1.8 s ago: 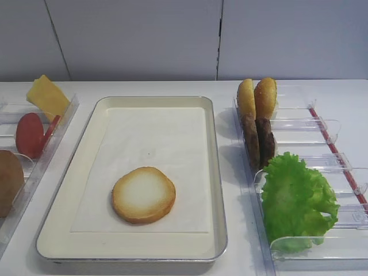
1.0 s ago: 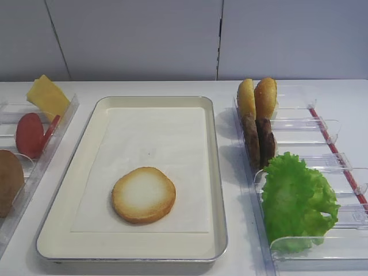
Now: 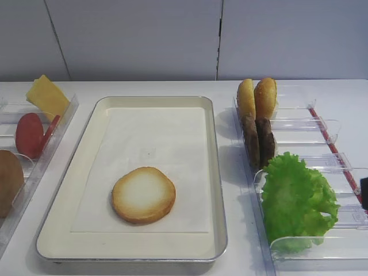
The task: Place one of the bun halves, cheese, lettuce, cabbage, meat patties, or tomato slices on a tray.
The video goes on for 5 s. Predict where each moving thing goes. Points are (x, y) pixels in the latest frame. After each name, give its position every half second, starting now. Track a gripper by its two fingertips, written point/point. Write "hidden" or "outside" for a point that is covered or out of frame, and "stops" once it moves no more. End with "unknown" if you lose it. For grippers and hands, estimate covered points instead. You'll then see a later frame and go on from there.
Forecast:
green lettuce leaf: (287, 201) (287, 201) (287, 201) (287, 201) (287, 201) (288, 201) (290, 202) (292, 176) (256, 159) (197, 156) (125, 155)
robot's right gripper: outside (317, 181)/(346, 189) (300, 175)/(329, 185) (290, 175)/(318, 186) (271, 169)/(299, 175) (276, 185)/(295, 190) (284, 189)/(288, 190) (290, 175)/(293, 176) (287, 108)/(290, 109) (206, 133)/(209, 133) (120, 146)/(124, 147)

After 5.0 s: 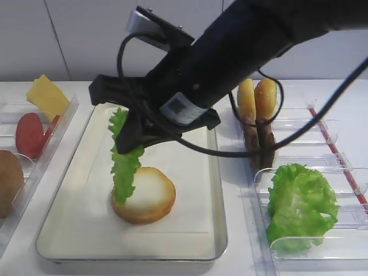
green lettuce leaf: (125, 155) (107, 177) (120, 191) (127, 192) (134, 193) (137, 193) stops
robot's right gripper: (120, 146)/(124, 147) (98, 168)/(102, 169) (128, 178)/(132, 178) (142, 182)/(146, 182) (131, 183)/(155, 181) (135, 186)/(172, 179) (151, 161)/(185, 148) (190, 126)/(211, 106) (199, 91)/(229, 71) (271, 114)/(305, 87) outside

